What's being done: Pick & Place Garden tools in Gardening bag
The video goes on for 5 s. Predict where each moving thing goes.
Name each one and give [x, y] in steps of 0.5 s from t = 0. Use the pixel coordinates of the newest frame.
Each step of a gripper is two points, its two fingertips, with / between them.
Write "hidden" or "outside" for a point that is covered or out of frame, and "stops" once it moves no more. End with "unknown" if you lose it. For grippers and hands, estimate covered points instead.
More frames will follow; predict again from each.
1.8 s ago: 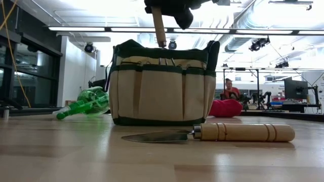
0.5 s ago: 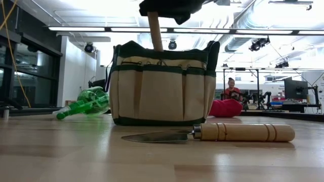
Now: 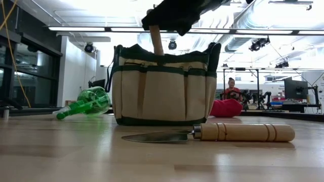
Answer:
wooden-handled hand rake: [159, 52] [160, 52] [159, 51] [159, 50] [159, 52] [160, 57] [163, 63] [167, 62] stops
robot's left gripper: outside outside outside outside outside outside outside outside outside outside [119, 1]/outside
robot's right gripper: [143, 22]/[143, 25] [148, 18]/[148, 24] [157, 8]/[158, 25] outside/[160, 11] outside [151, 11]/[151, 11] [156, 32]/[156, 32] [167, 11]/[167, 11] [191, 14]/[191, 14] [211, 33]/[218, 43] [213, 36]/[227, 50]

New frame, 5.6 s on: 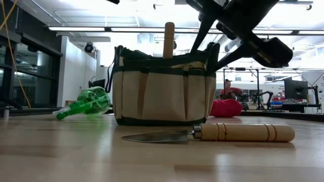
beige and green gardening bag: [164, 88] [164, 88] [164, 88] [165, 88] [174, 87] [185, 85] stops
wooden-handled hand rake: [167, 62] [167, 62] [168, 62] [173, 63] [196, 64] [221, 69] [221, 77] [213, 80] stops
robot's left gripper: [118, 3]/outside [112, 8]/[106, 3] [111, 10]/[105, 5] [111, 10]/[105, 5] [112, 8]/[105, 3] outside outside outside [119, 2]/outside [118, 6]/outside [103, 22]/[107, 16]
robot's right gripper: [190, 59]/[206, 73] [189, 59]/[205, 73] [196, 64]/[210, 76] [203, 70]/[205, 71] [227, 70]/[227, 70] [230, 67]/[231, 68] [219, 73]/[219, 73] [205, 71]/[205, 71] [202, 68]/[205, 71] [199, 60]/[205, 71] [202, 44]/[208, 56]

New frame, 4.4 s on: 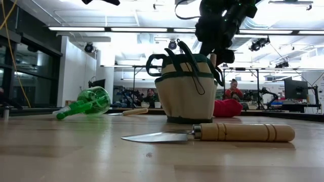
green spray bottle: [87, 104] [87, 104] [87, 104] [87, 104] [87, 104] [87, 104] [87, 104] [88, 103] [89, 101] [119, 64] [147, 31]
robot's left gripper: [119, 5]/outside [105, 20]/[109, 14] [87, 47]/[95, 45] [68, 88]/[84, 88] [67, 102]/[83, 101] [67, 111]/[82, 109] [68, 116]/[81, 113] [68, 116]/[76, 115] [71, 115]/[76, 114] [113, 74]/[117, 70] [141, 37]/[144, 30]
robot's right gripper: [199, 61]/[205, 71] [200, 50]/[206, 61] [209, 26]/[215, 39] [211, 25]/[217, 37] [213, 27]/[219, 39] [213, 28]/[220, 40] [213, 29]/[220, 40] [213, 30]/[221, 41] [213, 30]/[221, 41] [213, 28]/[220, 40] [213, 26]/[220, 38]

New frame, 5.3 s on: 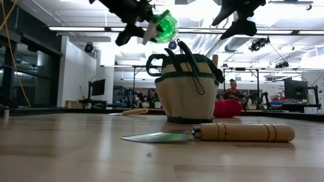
green spray bottle: [161, 27] [168, 29] [174, 31] [179, 34] [182, 42] [183, 46] [185, 55] [187, 65] [188, 72] stops
robot's left gripper: [157, 40]/[161, 33] [174, 32]/[179, 22] [170, 27]/[177, 19] [175, 37]/[183, 27] [175, 42]/[183, 33] [175, 44]/[183, 34] [172, 47]/[185, 31] [173, 39]/[180, 25] [169, 27]/[173, 15] [138, 28]/[140, 24] [128, 37]/[130, 34]
robot's right gripper: [213, 26]/[220, 38] [213, 26]/[220, 38] [213, 27]/[220, 39] [213, 27]/[220, 39] [213, 28]/[220, 39] [213, 28]/[220, 39] [213, 28]/[220, 39] [216, 15]/[219, 32] [207, 10]/[212, 27] [197, 27]/[209, 41] [193, 40]/[206, 50]

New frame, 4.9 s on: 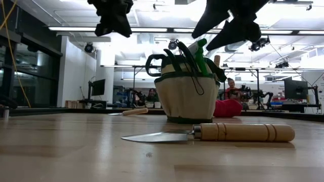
beige and green gardening bag: [187, 86] [187, 86] [183, 86] [176, 86] [175, 86] [170, 86] [167, 86] stops
wooden-handled hand rake: [215, 80] [215, 80] [212, 80] [206, 80] [205, 80] [202, 79] [199, 79] [198, 79] stops
green spray bottle: [188, 72] [189, 73] [186, 72] [180, 69] [177, 66] [173, 68] [170, 69] [169, 68] [167, 70] [167, 72] [165, 74]
robot's right gripper: [194, 38]/[206, 49] [195, 45]/[202, 51] [196, 46]/[199, 49] [192, 40]/[195, 43] [190, 27]/[192, 30] [185, 37]/[187, 40] [180, 37]/[182, 40] [181, 34]/[182, 37] [178, 37]/[179, 40] [179, 42]/[180, 45] [177, 37]/[181, 46]

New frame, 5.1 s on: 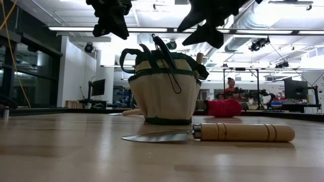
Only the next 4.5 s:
red rolled gardening glove: [223, 108] [223, 108] [223, 108] [223, 108] [224, 109] [224, 109] [220, 107] [205, 61] [190, 29] [176, 31]
robot's left gripper: [126, 38]/[127, 36] [126, 39]/[127, 37] [126, 40]/[127, 38] [125, 41]/[126, 39] [119, 52]/[120, 50] [118, 55]/[119, 54] [118, 55]/[119, 53] [116, 48]/[117, 46] stops
robot's right gripper: [178, 33]/[182, 44] [190, 23]/[197, 34] [208, 63]/[219, 68] [207, 91]/[219, 96] [212, 96]/[223, 100] [213, 107]/[224, 110] [217, 108]/[218, 109] [207, 66]/[207, 67] [191, 26]/[191, 26] [177, 34]/[177, 35]

